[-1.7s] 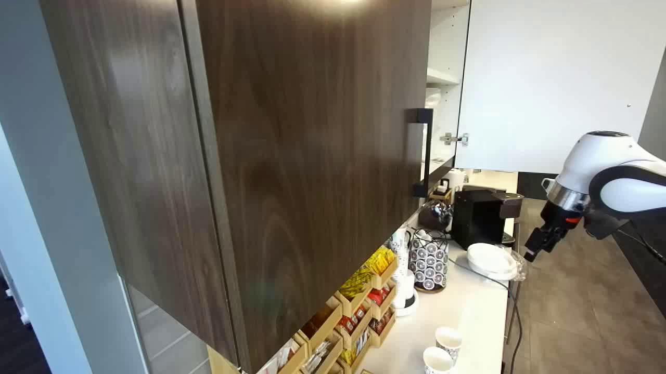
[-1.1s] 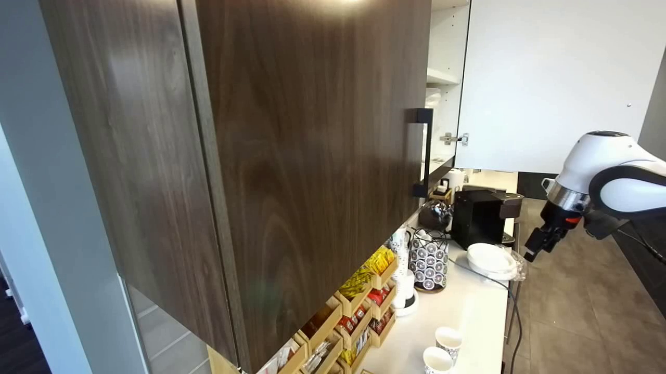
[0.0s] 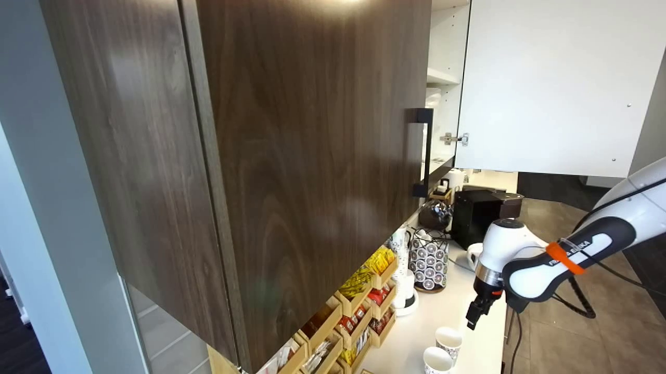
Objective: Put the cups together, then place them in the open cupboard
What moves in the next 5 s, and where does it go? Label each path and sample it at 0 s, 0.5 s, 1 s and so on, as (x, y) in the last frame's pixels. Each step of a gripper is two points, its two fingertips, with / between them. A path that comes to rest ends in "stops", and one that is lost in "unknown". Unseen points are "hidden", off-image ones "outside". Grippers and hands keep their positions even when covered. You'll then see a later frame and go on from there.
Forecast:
patterned white paper cup: (447, 346) (447, 346) (447, 346) (447, 346) (447, 346) (447, 346) (447, 339) (444, 325) (443, 321) (446, 336) (445, 341)
gripper: (484, 313)/(472, 327) (477, 322)/(465, 336) (476, 326)/(464, 340) (468, 326)/(456, 341) (460, 326)/(449, 340) (457, 330)/(449, 339) (454, 335)/(453, 336) (449, 312)/(448, 312) (444, 310)/(443, 311) (450, 323)/(450, 324) (451, 332)/(451, 333)

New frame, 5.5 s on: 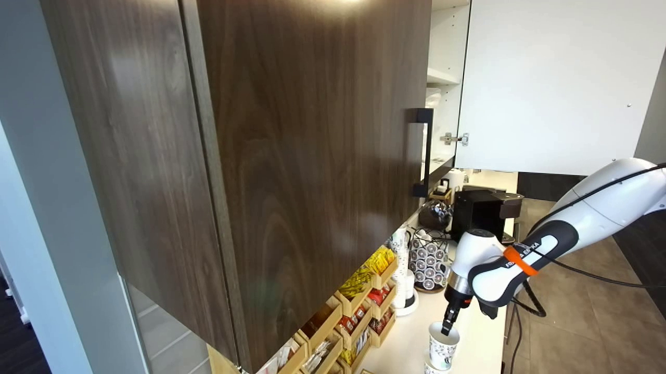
patterned white paper cup: (443, 346) (442, 357) (436, 362) (438, 364) (449, 362) (454, 361) (459, 364) (462, 367) (463, 368) stops
patterned white paper cup: (437, 366) (440, 367) (436, 367) (438, 367) (448, 365) (453, 364) (458, 366) (461, 369) stops
gripper: (445, 333)/(444, 334) (445, 345)/(444, 346) (446, 345)/(443, 355) (452, 342)/(448, 360) (463, 340)/(458, 358) (472, 334)/(467, 351) (482, 334)/(477, 353) (480, 311)/(479, 331) (458, 326)/(467, 349) (455, 327)/(465, 350) (445, 348)/(463, 371)

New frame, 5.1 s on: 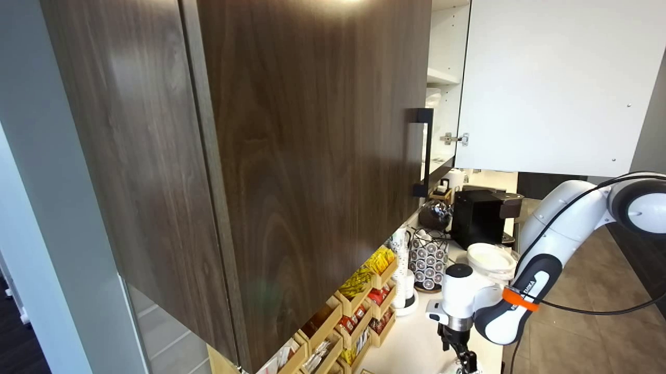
patterned white paper cup: (464, 372) (464, 372) (464, 371) (462, 358) (459, 339) (456, 319) (455, 309) (438, 281) (437, 265) (440, 252) (444, 240)
patterned white paper cup: (463, 373) (464, 373) (465, 372) (464, 359) (461, 340) (459, 321) (458, 311) (441, 283) (440, 267) (443, 254) (446, 242)
gripper: (446, 351)/outside (445, 364)/outside (441, 369)/outside (441, 372)/outside (430, 340)/(440, 357) (435, 310)/(440, 327) (440, 300)/(444, 316) (425, 269)/(425, 284) (425, 253)/(424, 268) (426, 248)/(425, 263) (434, 228)/(434, 242)

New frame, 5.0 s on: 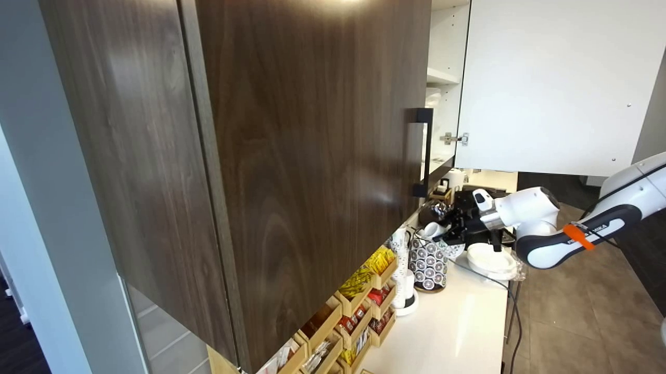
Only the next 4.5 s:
patterned white paper cup: (444, 240) (465, 213) (472, 193) (466, 170) hidden hidden hidden hidden hidden hidden
patterned white paper cup: (446, 242) (467, 215) (474, 196) (467, 173) hidden hidden hidden hidden hidden hidden
gripper: (434, 228)/(434, 242) (456, 198)/(456, 211) (465, 180)/(466, 190) (458, 158)/(460, 167) (455, 130)/(456, 137) (431, 135)/(430, 140) (415, 140)/(410, 144) (413, 140)/(405, 147) (427, 131)/(418, 138) (437, 131)/(430, 139)

